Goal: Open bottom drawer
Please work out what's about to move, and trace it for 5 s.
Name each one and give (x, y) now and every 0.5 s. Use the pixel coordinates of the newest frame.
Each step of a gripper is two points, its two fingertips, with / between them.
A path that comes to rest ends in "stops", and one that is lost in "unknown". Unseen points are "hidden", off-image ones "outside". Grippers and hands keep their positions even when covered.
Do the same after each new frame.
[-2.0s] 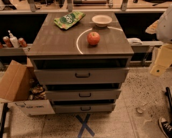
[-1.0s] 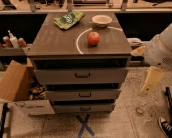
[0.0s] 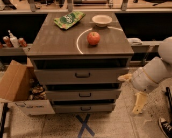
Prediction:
robot gripper with yellow fingers: (118, 79)/(134, 114) (115, 93)/(132, 125) (114, 100)/(130, 130) (114, 100)/(130, 130) (117, 101)/(130, 130) (120, 103)/(132, 131) (120, 105)/(132, 132) (115, 105)/(127, 130) (111, 105)/(121, 130) (106, 106)/(114, 129) (105, 106)/(112, 128)

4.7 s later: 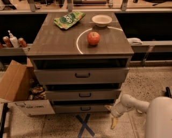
gray drawer with black handle: (84, 107) (84, 107) (84, 107) (84, 107) (84, 107) (84, 108) (84, 112) (84, 114) stops
robot gripper with yellow fingers: (105, 106)/(112, 129) (105, 106)/(112, 128) (105, 104)/(111, 127) (104, 103)/(109, 125) (102, 102)/(106, 121) (100, 103)/(103, 117) (101, 111)/(102, 120) (101, 116)/(104, 125) (101, 108)/(107, 130) (100, 108)/(107, 132) (100, 113)/(105, 132)

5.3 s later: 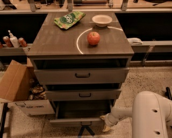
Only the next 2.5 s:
gray drawer with black handle: (84, 114) (84, 118) (85, 120) stops
robot gripper with yellow fingers: (100, 117)/(103, 131) (101, 125)/(103, 133) (102, 129)/(103, 134) (103, 130)/(104, 135) (102, 128)/(105, 137) (102, 125)/(105, 137)

